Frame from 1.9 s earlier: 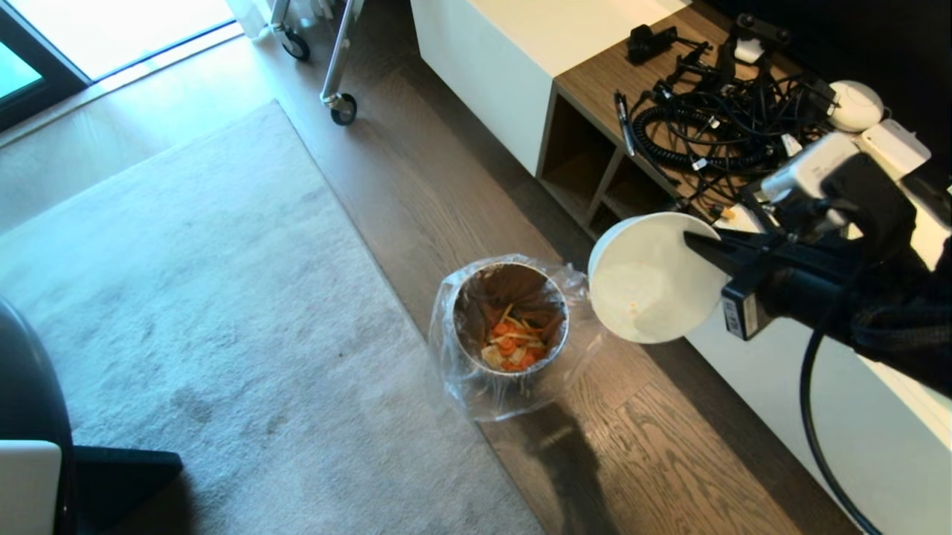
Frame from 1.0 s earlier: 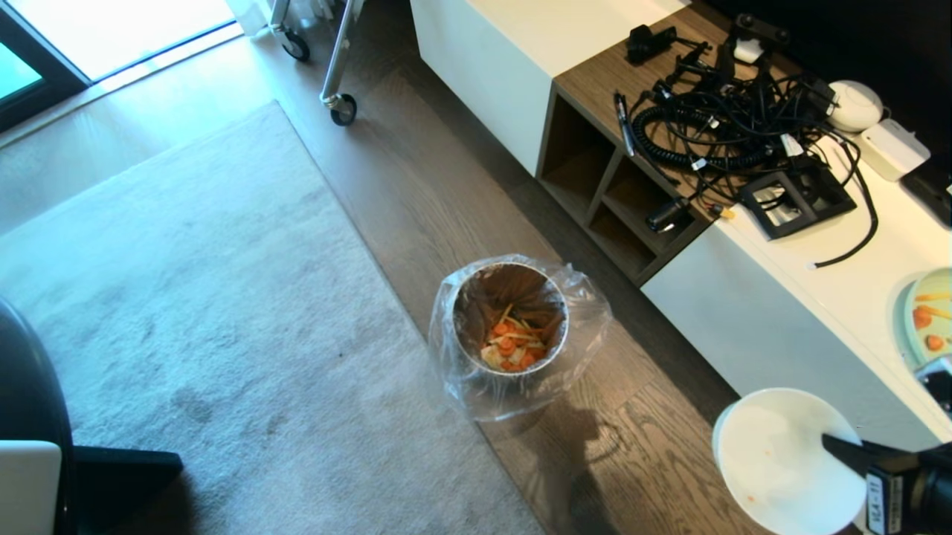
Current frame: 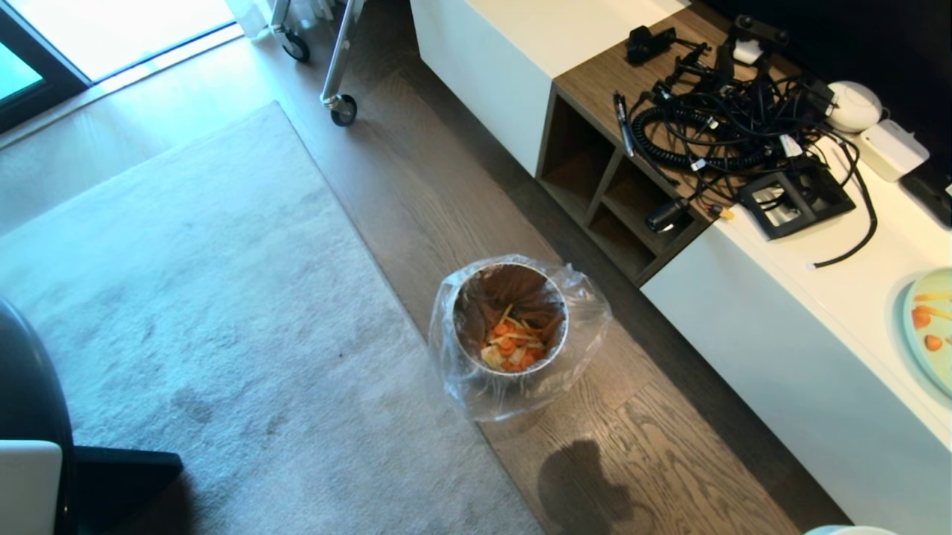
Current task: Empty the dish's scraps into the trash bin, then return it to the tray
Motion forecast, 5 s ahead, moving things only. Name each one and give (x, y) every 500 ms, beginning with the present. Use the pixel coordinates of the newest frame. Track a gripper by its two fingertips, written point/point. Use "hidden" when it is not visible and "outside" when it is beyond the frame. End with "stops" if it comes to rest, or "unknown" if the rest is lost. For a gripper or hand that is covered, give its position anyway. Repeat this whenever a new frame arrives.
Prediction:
white bowl: (848, 532) (879, 527) (895, 524) (903, 522) stops

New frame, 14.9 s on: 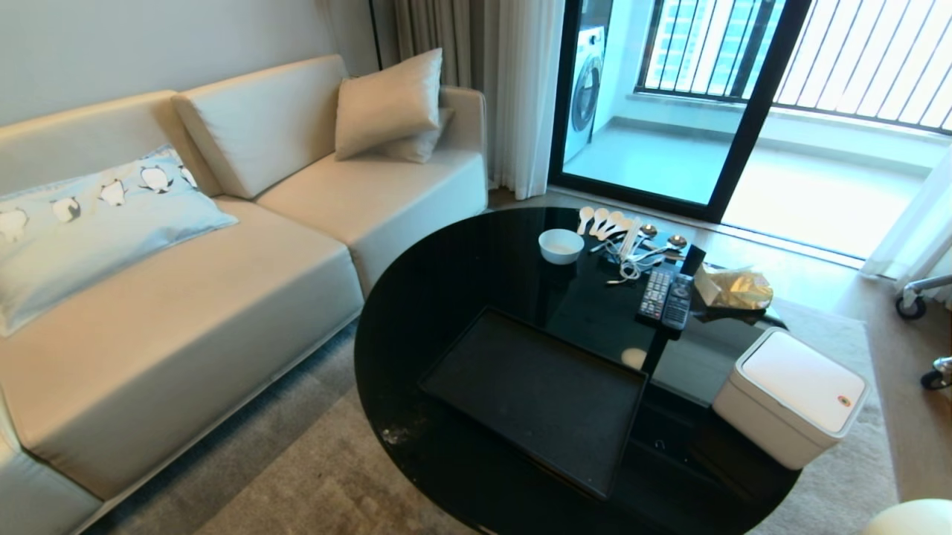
white bowl: (910, 522) (904, 517) (761, 474) (583, 422) (532, 401) (503, 381) (527, 369) (542, 369) stops
robot's right gripper: outside outside (821, 407)/(823, 403) (597, 377)/(598, 374) (531, 390)/(533, 390) (539, 378)/(542, 378) (558, 370)/(560, 370) (570, 373)/(576, 374) (558, 361)/(593, 369) (559, 314)/(609, 325) (601, 273)/(639, 272)

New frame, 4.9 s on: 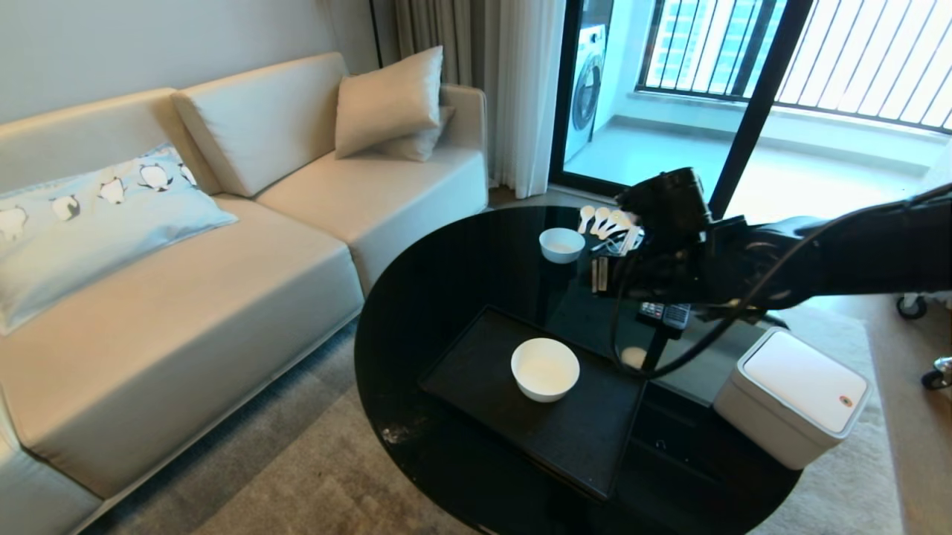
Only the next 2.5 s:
robot's right gripper: (582, 280)/(630, 282) (679, 254)/(680, 254) (823, 272)/(825, 272) (949, 399)/(951, 398) outside outside

